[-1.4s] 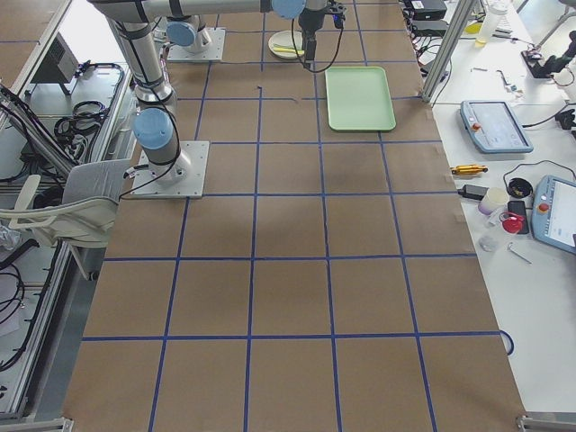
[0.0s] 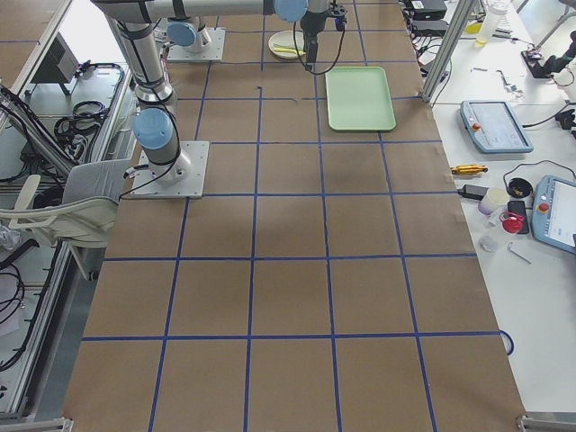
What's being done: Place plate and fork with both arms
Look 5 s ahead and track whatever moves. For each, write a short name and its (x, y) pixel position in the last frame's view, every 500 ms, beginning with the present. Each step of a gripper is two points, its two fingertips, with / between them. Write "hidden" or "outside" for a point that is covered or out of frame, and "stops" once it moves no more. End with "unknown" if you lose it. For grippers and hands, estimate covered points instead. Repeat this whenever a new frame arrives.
white round plate: (288, 44) (288, 44) (288, 44) (288, 44) (288, 44) (288, 44) (288, 44) (290, 42) (294, 37) (299, 32) (320, 40)
yellow plastic fork: (289, 50) (289, 50) (289, 50) (289, 50) (289, 50) (289, 50) (289, 50) (291, 47) (295, 43) (299, 38) (320, 46)
pale green spoon: (287, 45) (287, 45) (287, 45) (287, 45) (287, 45) (287, 45) (287, 45) (289, 43) (293, 38) (297, 33) (318, 41)
right gripper: outside outside outside outside outside (291, 33)/(291, 30) (291, 34)/(291, 31) (292, 33)/(292, 30) (296, 28)/(296, 25) (299, 23)/(299, 21) (318, 30)/(318, 27)

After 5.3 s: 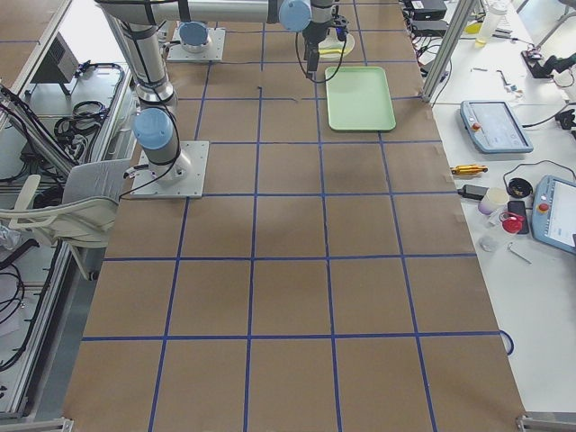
white round plate: (334, 44) (349, 63) (358, 79) (356, 91) stops
yellow plastic fork: (333, 50) (348, 70) (357, 86) (356, 98) stops
pale green spoon: (331, 46) (345, 65) (354, 81) (353, 93) stops
left gripper: (311, 78)/(311, 74) (311, 79)/(311, 74) (311, 79)/(311, 75) (311, 79)/(311, 75) (312, 78)/(312, 74) (316, 78)/(316, 73) (332, 84)/(332, 80) (346, 90)/(346, 86) (354, 95)/(354, 91) (355, 100)/(355, 95) (355, 104)/(355, 98)
right gripper: (330, 34)/(330, 31) (343, 52)/(343, 50) (352, 68)/(352, 65) (352, 79)/(352, 77) (356, 77)/(356, 73) (360, 76)/(360, 70) outside outside (328, 30)/(328, 25) (327, 32)/(327, 28) (327, 36)/(327, 31)

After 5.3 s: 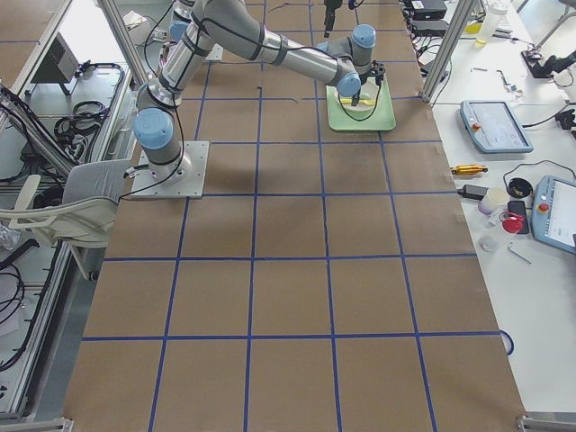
yellow plastic fork: (357, 102) (357, 102) (357, 102) (357, 101) (360, 94) (362, 97) (362, 106) (361, 110) (360, 114) stops
left gripper: (355, 106)/(355, 101) (355, 108)/(355, 102) (355, 107)/(355, 103) (355, 104)/(355, 101) (357, 98)/(357, 95) (359, 100)/(359, 98) (361, 109)/(361, 106) (359, 113)/(359, 109) (356, 114)/(356, 110) (350, 109)/(350, 104) (333, 86)/(333, 80)

